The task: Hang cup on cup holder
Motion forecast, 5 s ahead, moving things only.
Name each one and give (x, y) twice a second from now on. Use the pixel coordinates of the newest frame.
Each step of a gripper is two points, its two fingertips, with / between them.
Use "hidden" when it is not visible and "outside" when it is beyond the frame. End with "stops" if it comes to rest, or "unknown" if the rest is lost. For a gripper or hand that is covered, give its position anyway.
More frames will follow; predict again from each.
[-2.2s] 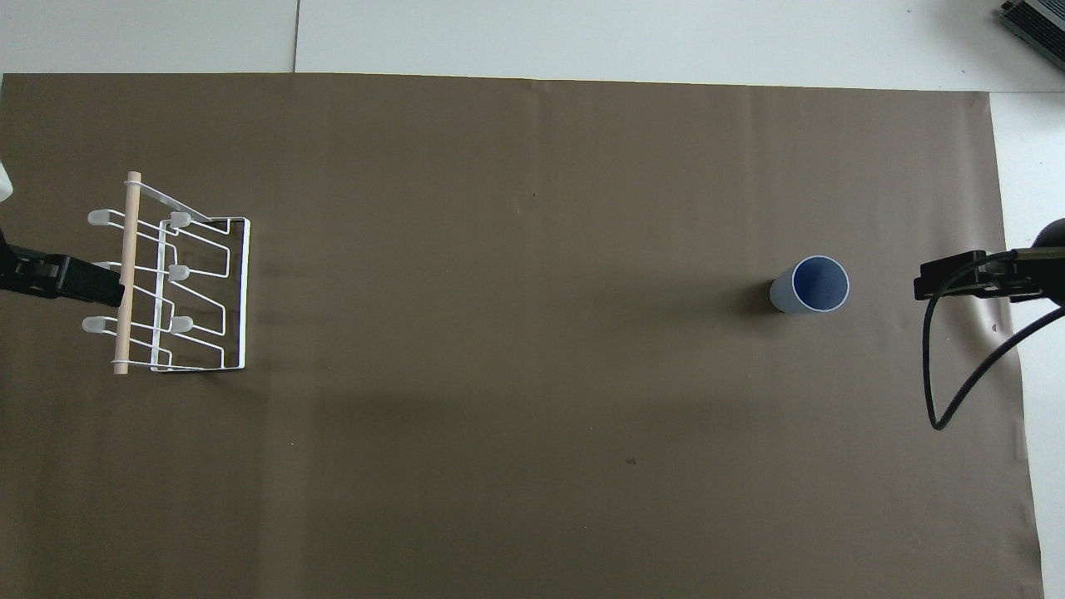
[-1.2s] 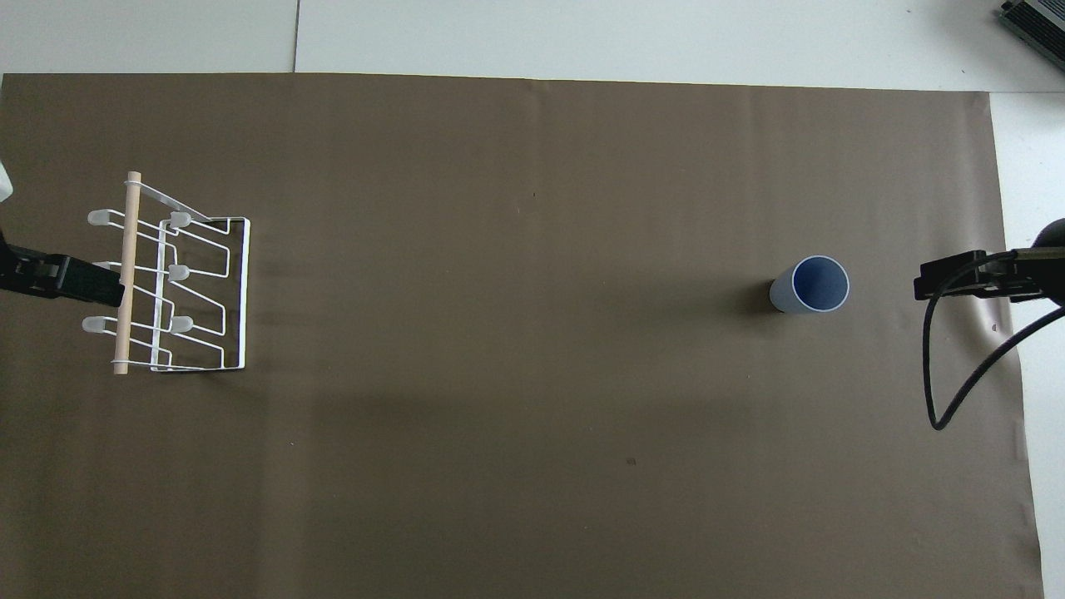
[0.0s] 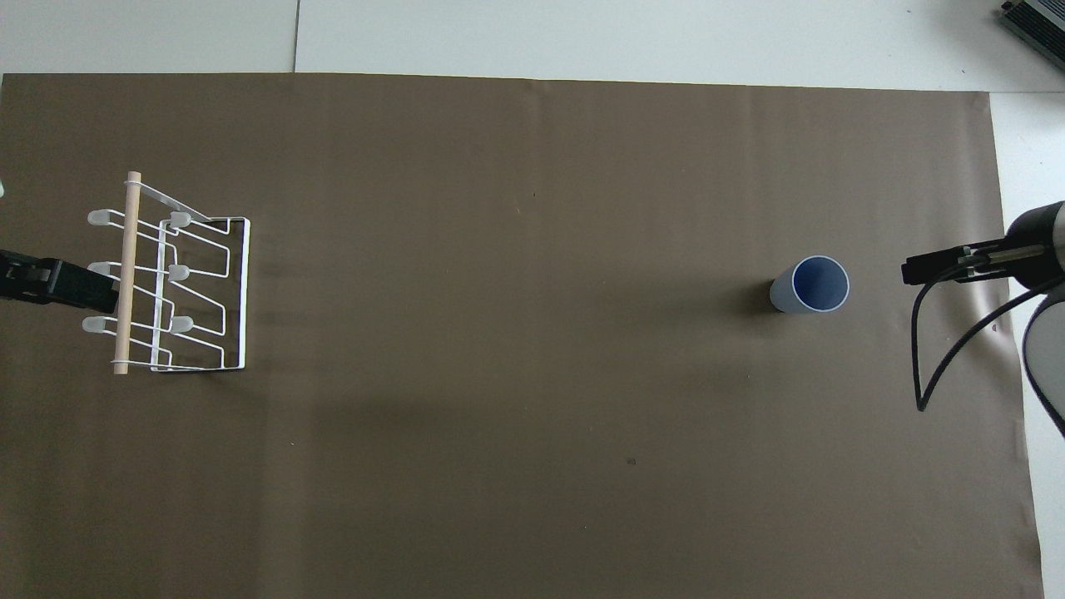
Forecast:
light blue cup: (810, 286) (810, 286) (810, 286) (810, 283) (805, 275) (793, 264) (753, 257) (685, 262) (636, 261) (599, 245) (562, 241)
robot's left gripper: (88, 306)/outside (77, 297)/outside (96, 298)/outside (101, 302)/(1, 304) (109, 290)/(12, 292) (112, 284)/(16, 286) (127, 283)/(34, 287) (201, 247)/(127, 296) (286, 199)/(246, 282) (376, 181)/(377, 265) (450, 206)/(455, 287)
robot's right gripper: (970, 263)/(894, 275) (912, 249)/(851, 268) (881, 258)/(825, 276) (861, 265)/(828, 275) (838, 270)/(835, 271) (828, 255)/(825, 256) (786, 244)/(784, 245) (734, 254)/(733, 253) (668, 266)/(666, 266) (635, 253)/(635, 252) (587, 253)/(586, 252)

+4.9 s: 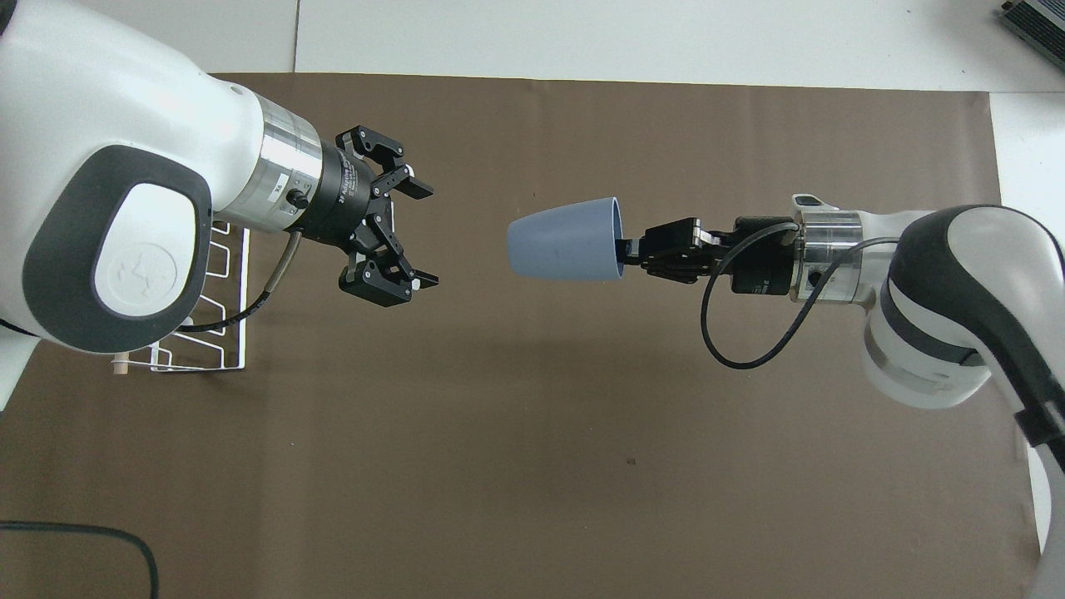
light blue cup: (567, 241) (548, 241) (548, 241) (548, 241) (548, 243) (548, 244) (535, 241) (498, 238) (423, 235) (351, 226) hidden
robot's left gripper: (430, 198)/(435, 279) (490, 217)/(496, 298) (508, 208)/(520, 288) (517, 215)/(529, 294) (523, 218)/(534, 279) (520, 219)/(531, 280) (506, 216)/(515, 277) (477, 208)/(482, 268) (397, 202)/(394, 259) (292, 180)/(279, 237) (183, 166)/(163, 225)
robot's right gripper: (600, 252)/(600, 251) (586, 252)/(586, 251) (587, 253)/(587, 251) (587, 253)/(587, 251) (588, 254)/(588, 252) (587, 255)/(586, 254) (590, 255)/(587, 249) (636, 265)/(621, 241) (724, 268)/(695, 253) (797, 255)/(744, 264) (863, 231)/(795, 239)

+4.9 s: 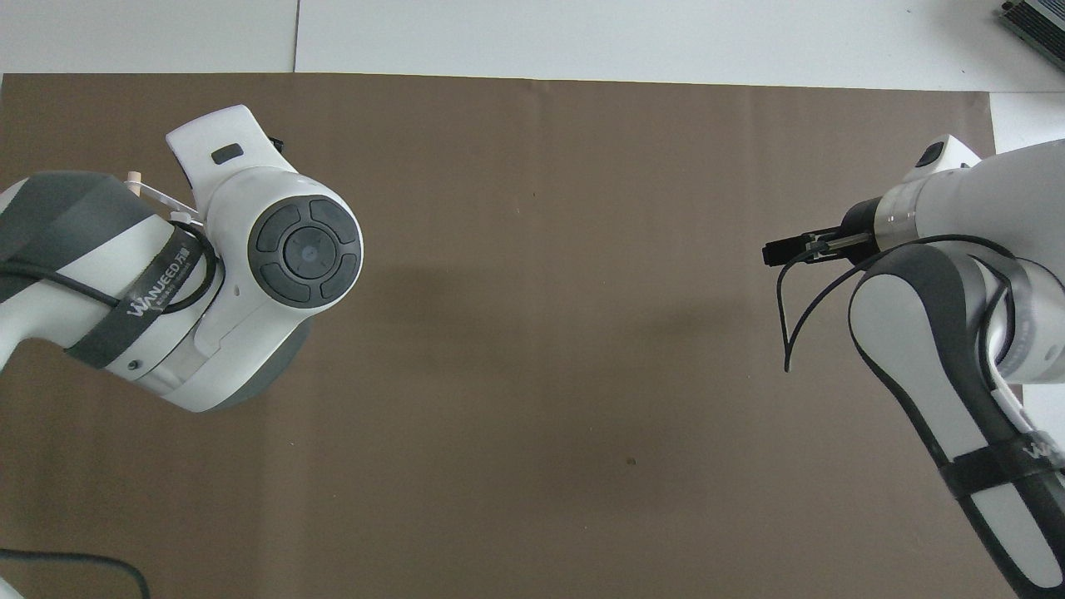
light blue cup: hidden hidden (85, 213) hidden (141, 191) (163, 210) hidden hidden hidden (213, 233) (213, 233)
robot's left gripper: (208, 161)/(189, 219) (125, 184)/(105, 243) (79, 185)/(58, 245) (135, 162)/(120, 217) (133, 160)/(119, 216) (150, 170)/(133, 235) (155, 168)/(136, 236) (180, 167)/(140, 233) (231, 193)/(158, 234) (197, 221)/(106, 238) (176, 244)/(83, 246)
robot's right gripper: (849, 238)/(784, 247) (917, 233)/(843, 239) (998, 271)/(910, 265) (1020, 284)/(931, 272) (1034, 292)/(943, 280) (1038, 295)/(945, 286) (1035, 296)/(941, 289) stops

